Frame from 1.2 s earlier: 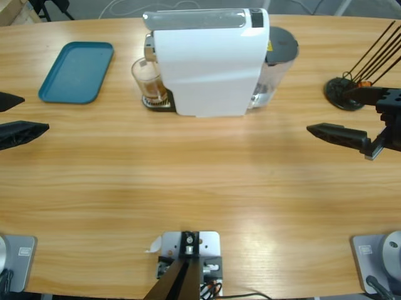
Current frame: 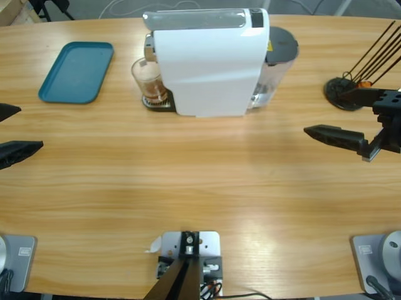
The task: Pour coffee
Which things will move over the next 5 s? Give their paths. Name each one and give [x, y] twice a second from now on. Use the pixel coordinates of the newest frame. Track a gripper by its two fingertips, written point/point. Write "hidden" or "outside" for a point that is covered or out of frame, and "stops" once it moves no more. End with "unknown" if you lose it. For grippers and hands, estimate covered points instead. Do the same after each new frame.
left gripper: [21, 109]/[43, 144] [42, 88]/[64, 123] [63, 67]/[85, 103] [93, 54]/[110, 87] [117, 50]/[130, 82] [137, 53]/[148, 84] [143, 55]/[155, 85] [146, 56]/[159, 86] [149, 56]/[160, 85] [152, 56]/[162, 82] [152, 61]/[160, 87]
right gripper: [338, 96]/[304, 129] [335, 98]/[301, 132] [332, 101]/[298, 134] [329, 106]/[295, 139] [326, 110]/[294, 143] [323, 114]/[292, 146] stops

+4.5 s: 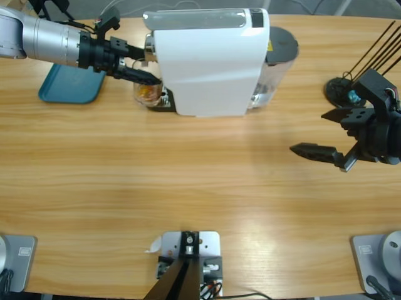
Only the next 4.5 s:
clear glass of coffee: [147, 82] [148, 86] [149, 89] [125, 81] [84, 57] [63, 50] [65, 60] stops
left gripper: [152, 56]/[162, 82] [152, 61]/[160, 87] [151, 66]/[158, 92] [124, 59]/[133, 82] [82, 38]/[93, 52] [63, 35]/[72, 39] [54, 45]/[63, 48] [24, 44]/[34, 46] [4, 94]/[9, 107] [0, 119]/[9, 145]
right gripper: [321, 116]/[289, 148] [321, 116]/[289, 148] [321, 116]/[289, 148] [321, 116]/[289, 148] [320, 117]/[289, 149] [318, 120]/[288, 150] [319, 121]/[289, 152] [322, 120]/[291, 151] [331, 106]/[300, 141] [353, 106]/[319, 141]

